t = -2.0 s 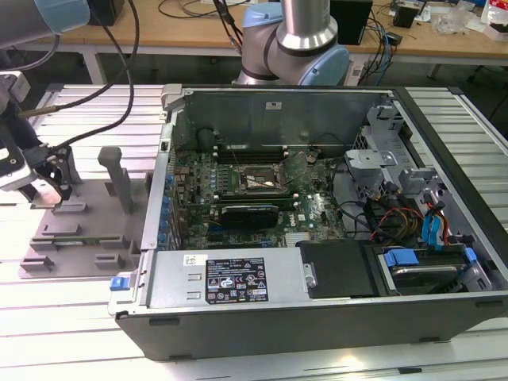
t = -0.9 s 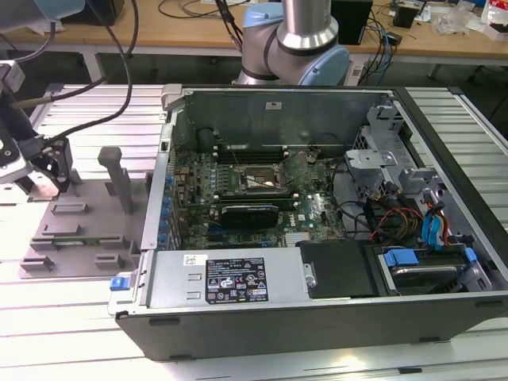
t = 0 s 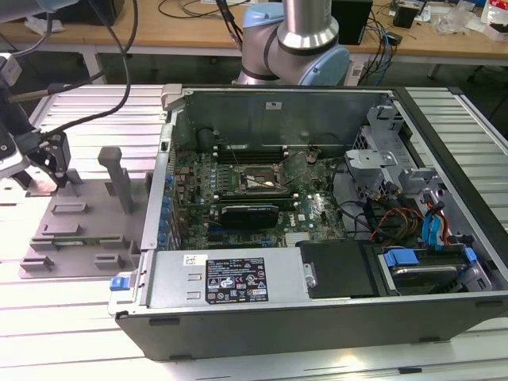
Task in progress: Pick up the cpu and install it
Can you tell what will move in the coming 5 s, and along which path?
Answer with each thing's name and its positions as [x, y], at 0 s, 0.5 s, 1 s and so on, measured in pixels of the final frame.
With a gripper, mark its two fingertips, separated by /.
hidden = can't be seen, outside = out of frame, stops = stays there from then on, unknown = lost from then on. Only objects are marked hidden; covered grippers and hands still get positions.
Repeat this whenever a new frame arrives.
silver square CPU: [41, 183] [41, 181] [40, 179] [39, 176] [38, 175] [37, 173] [36, 170] [35, 168] [33, 164] [31, 161] [30, 157]
gripper: [68, 188]/[39, 190] [67, 185]/[38, 188] [66, 183]/[37, 186] [65, 182]/[36, 184] [65, 180]/[36, 182] [64, 179]/[35, 181] [63, 177]/[34, 179] [62, 174]/[32, 176] [60, 170]/[30, 172] [59, 166]/[28, 168] [57, 163]/[27, 165]

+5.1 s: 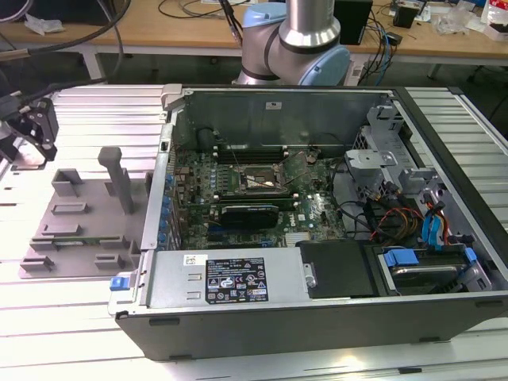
silver square CPU: [29, 156] [28, 152] [28, 150] [28, 150] [20, 139] [13, 129] [5, 118] [15, 114] [37, 114] [56, 114] [77, 114]
gripper: [57, 162]/[27, 165] [56, 160]/[25, 162] [55, 157]/[24, 159] [55, 156]/[24, 158] [48, 143]/[15, 145] [37, 126]/[3, 128] [35, 122]/[0, 124] [42, 122]/[7, 124] [68, 123]/[33, 124] [88, 122]/[54, 124] [105, 122]/[71, 124]

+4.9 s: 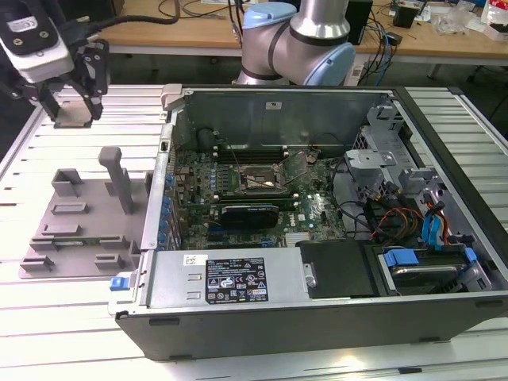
silver square CPU: [74, 114] [91, 114] [118, 114] [149, 113] [168, 116] [187, 118] [206, 121] [219, 123] [225, 123] [232, 123] [244, 125]
gripper: [102, 122]/[68, 124] [119, 122]/[85, 124] [146, 122]/[113, 123] [174, 121]/[141, 123] [196, 122]/[164, 124] [203, 123]/[170, 124] [222, 128]/[190, 129] [237, 130]/[206, 130] [241, 128]/[211, 128] [246, 128]/[217, 129] [261, 131]/[232, 132]

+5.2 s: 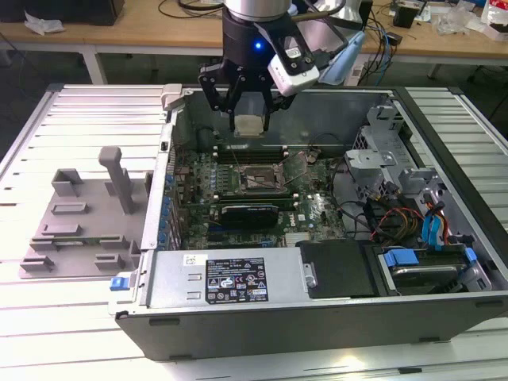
silver square CPU: [248, 126] [251, 128] [254, 129] [257, 131] [260, 133] stops
gripper: [263, 131]/[235, 132] [273, 133]/[246, 134] [275, 136]/[248, 137] [274, 133]/[248, 134] [273, 137]/[248, 138] [273, 137]/[248, 138] [273, 137]/[248, 138] [273, 137]/[248, 138] [275, 139]/[249, 137] stops

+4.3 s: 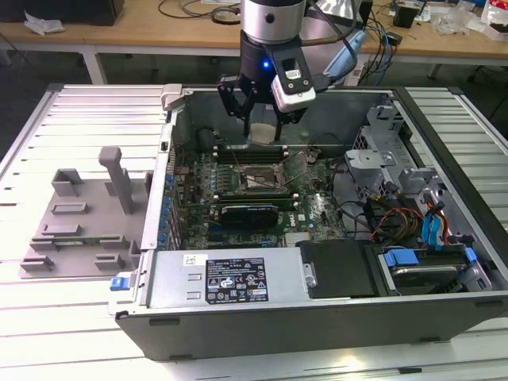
gripper: [275, 140]/[249, 137] [276, 141]/[251, 136] [276, 142]/[251, 136] [276, 144]/[254, 135] [276, 146]/[255, 134] [276, 147]/[257, 134] [276, 148]/[258, 134] [275, 149]/[260, 134] [274, 151]/[261, 135] [273, 152]/[263, 135] [271, 154]/[265, 136]

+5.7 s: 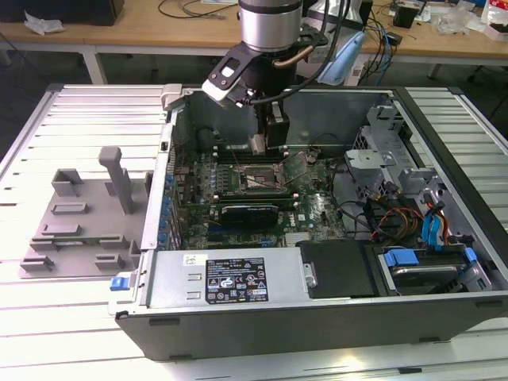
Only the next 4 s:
silver square CPU: [264, 144] [263, 147] [263, 149] [263, 152] [263, 155] [263, 157] [262, 159] stops
gripper: [271, 156]/[265, 139] [270, 160]/[265, 142] [270, 163]/[265, 146] [270, 165]/[264, 148] [270, 168]/[264, 151] [269, 170]/[264, 153] [269, 172]/[264, 154] stops

